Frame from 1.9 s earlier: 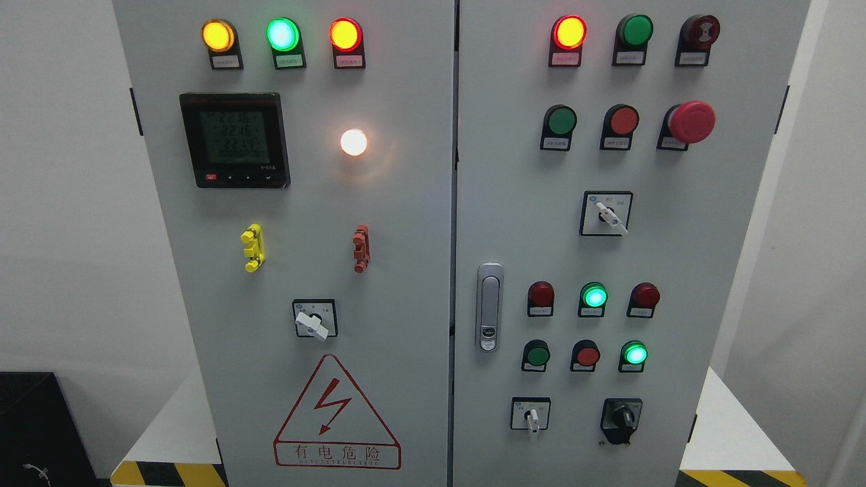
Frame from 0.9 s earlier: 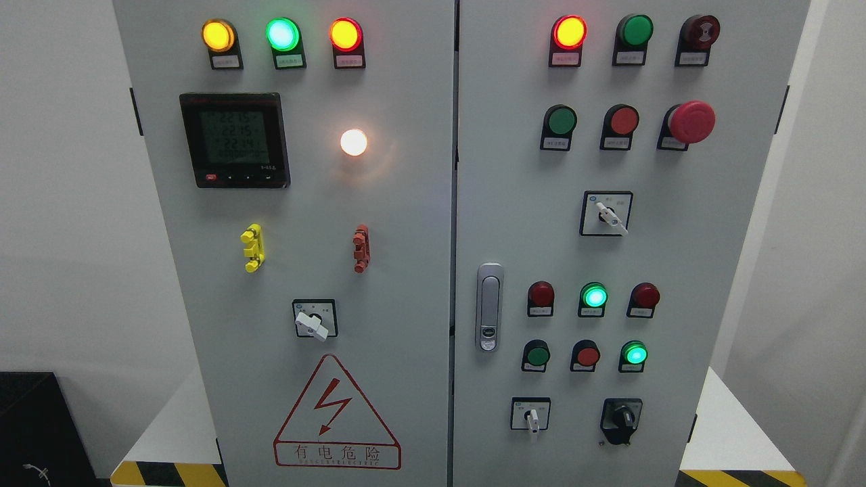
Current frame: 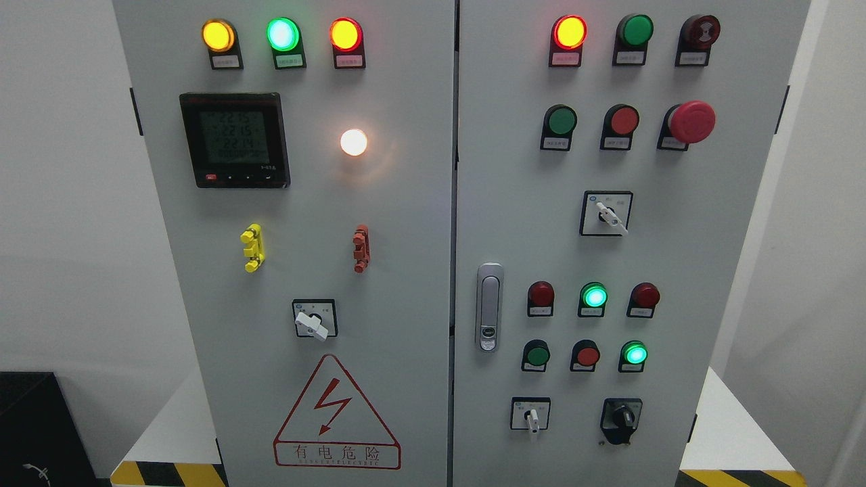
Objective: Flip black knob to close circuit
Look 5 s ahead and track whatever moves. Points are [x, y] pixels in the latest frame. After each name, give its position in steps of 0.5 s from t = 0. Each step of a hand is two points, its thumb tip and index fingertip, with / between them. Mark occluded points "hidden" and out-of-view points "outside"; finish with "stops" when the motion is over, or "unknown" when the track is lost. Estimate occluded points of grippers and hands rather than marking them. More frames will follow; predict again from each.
right robot hand: outside outside outside outside outside outside outside outside [602, 483]/[648, 483] [610, 462]/[656, 476] [615, 445]/[658, 467]

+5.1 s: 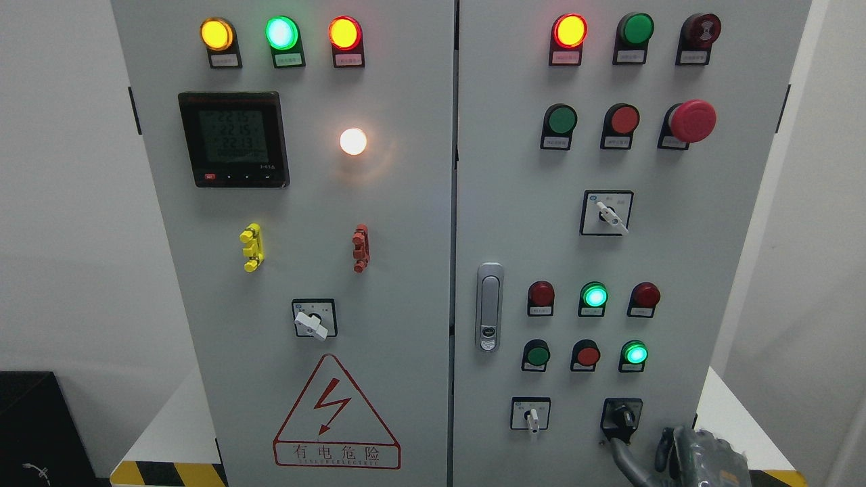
right robot hand: [616, 441]/[659, 465] [614, 440]/[662, 465] [612, 434]/[662, 461] [612, 431]/[665, 460] [613, 431]/[667, 460] [615, 432]/[668, 460] [619, 432]/[672, 460] stops

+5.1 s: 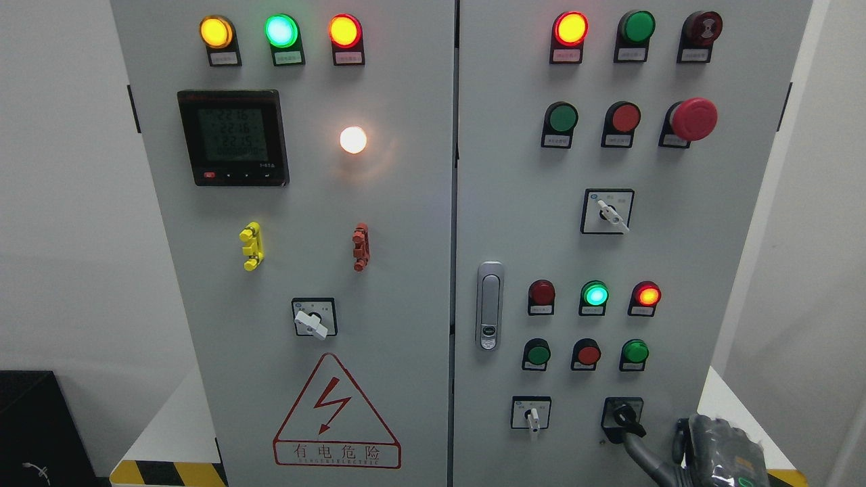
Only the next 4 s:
right robot hand: [628, 437]/[677, 460] [618, 434]/[667, 457] [613, 438]/[659, 463] [606, 446]/[648, 465] [605, 467]/[628, 464] [608, 482]/[621, 467] [616, 485]/[633, 473] [621, 486]/[641, 478] outside

